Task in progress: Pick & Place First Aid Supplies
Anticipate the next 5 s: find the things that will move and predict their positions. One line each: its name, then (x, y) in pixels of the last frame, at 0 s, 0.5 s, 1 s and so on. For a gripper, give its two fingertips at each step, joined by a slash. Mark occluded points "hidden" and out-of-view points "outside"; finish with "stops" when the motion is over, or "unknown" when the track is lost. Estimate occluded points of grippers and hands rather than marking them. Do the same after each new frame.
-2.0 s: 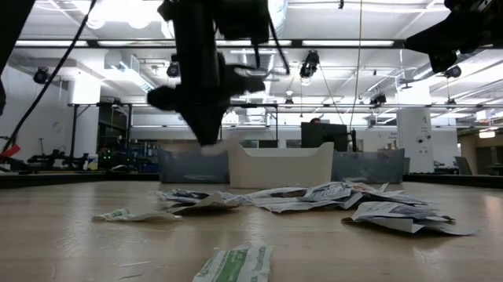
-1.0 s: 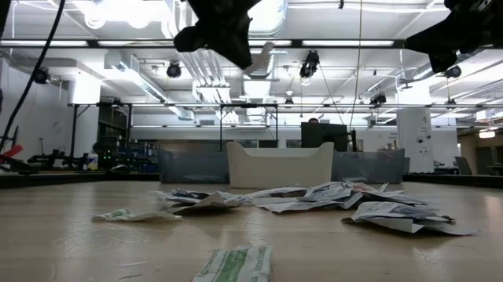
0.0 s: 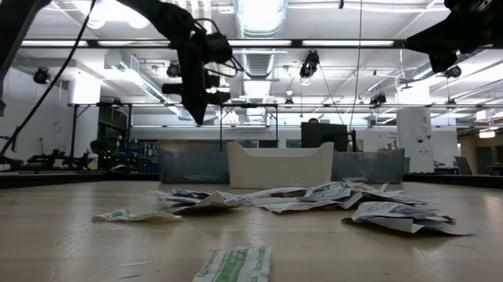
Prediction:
small white sachet: (201, 125) (200, 150) (198, 160) (198, 170) (198, 175) stops
robot's left gripper: (200, 119)/(200, 119) (199, 144)/(199, 144) (197, 163)/(197, 163) (197, 166)/(197, 166) (189, 146)/(194, 148) (212, 105)/(218, 105) (251, 79)/(260, 74) (268, 123)/(280, 119) (278, 160)/(290, 157) (276, 181)/(287, 180) (241, 194)/(252, 195)

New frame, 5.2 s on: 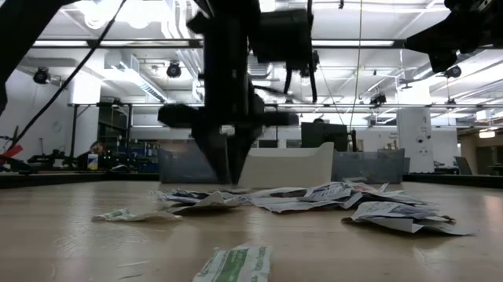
small white sachet: (237, 190) (231, 190) (231, 190) (231, 190) (225, 190) (216, 190) (209, 190) (208, 190) (207, 189) (207, 189) (209, 126)
robot's left gripper: (223, 184)/(235, 185) (217, 162)/(228, 163) (213, 167)/(227, 170) (212, 190)/(226, 193) (205, 198)/(215, 201) (209, 200)/(209, 200) (196, 173)/(204, 175) (188, 197)/(199, 200) (190, 204)/(193, 204) (195, 195)/(195, 195) (205, 132)/(205, 132)

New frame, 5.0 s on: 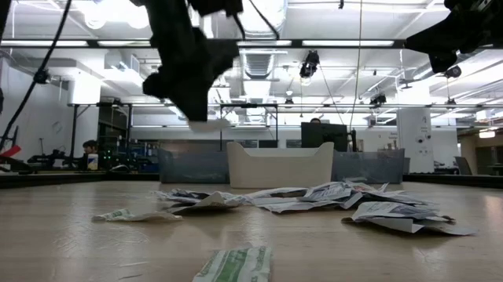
small white sachet: (209, 126) (234, 85) (219, 109) (212, 130) (209, 148) (206, 162) (205, 167) (205, 172) stops
robot's left gripper: (205, 132)/(205, 132) (233, 70)/(233, 70) (213, 103)/(213, 103) (202, 144)/(202, 144) (204, 158)/(204, 158) (201, 156)/(207, 157) (197, 123)/(203, 123) (206, 97)/(214, 95) (226, 72)/(240, 64) (187, 117)/(205, 112) (154, 169)/(173, 165)

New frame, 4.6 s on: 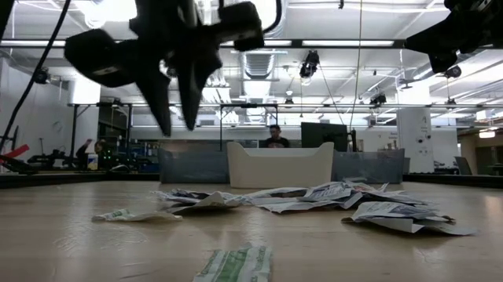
white printed wipe packet: (204, 199) (204, 199) (204, 199) (206, 200) (208, 196) (214, 193) (221, 184) (228, 154) (234, 124) (236, 104) (223, 123)
green and white bandage: (138, 215) (138, 215) (138, 215) (138, 215) (138, 215) (132, 216) (127, 217) stops
bent white bandage wrapper: (204, 203) (204, 203) (204, 203) (204, 203) (201, 203) (187, 207) (174, 211) stops
robot's left gripper: (175, 129)/(193, 124) (147, 177)/(167, 173) (152, 196)/(172, 191) (160, 200)/(179, 195) (178, 196)/(182, 195) (170, 193)/(170, 193) (203, 161)/(203, 161) (299, 72)/(299, 72) (270, 57)/(270, 57) (226, 94)/(226, 94) (204, 130)/(204, 130)

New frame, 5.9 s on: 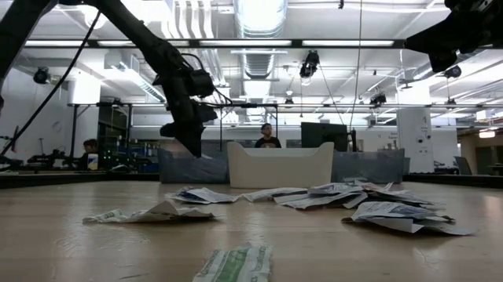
white printed wipe packet: (200, 157) (202, 169) stops
robot's left gripper: (199, 154)/(199, 154) (199, 149)/(204, 148) (209, 115)/(215, 111) (228, 74)/(234, 65) (253, 46)/(262, 32) (261, 105)/(268, 94) (264, 137)/(271, 128) (259, 165)/(266, 161) (253, 172)/(261, 168) (252, 180)/(260, 177) (246, 195)/(253, 193)

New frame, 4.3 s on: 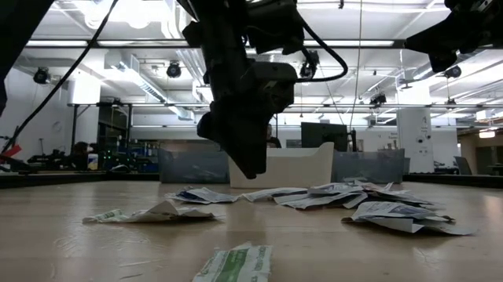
flat white wipe packet: (275, 193) (275, 193) (274, 193) (272, 192) (268, 192) (265, 191) (263, 191) (263, 191) (263, 191) (266, 192) (255, 191)
robot's left gripper: (253, 176)/(261, 173) (248, 189)/(256, 187) (242, 200)/(248, 200) (247, 199)/(247, 199) (242, 197)/(242, 197) (241, 172)/(241, 172) (242, 173)/(246, 175) (244, 177)/(244, 179) (241, 190)/(241, 191) (241, 209)/(241, 210) (238, 191)/(238, 191)

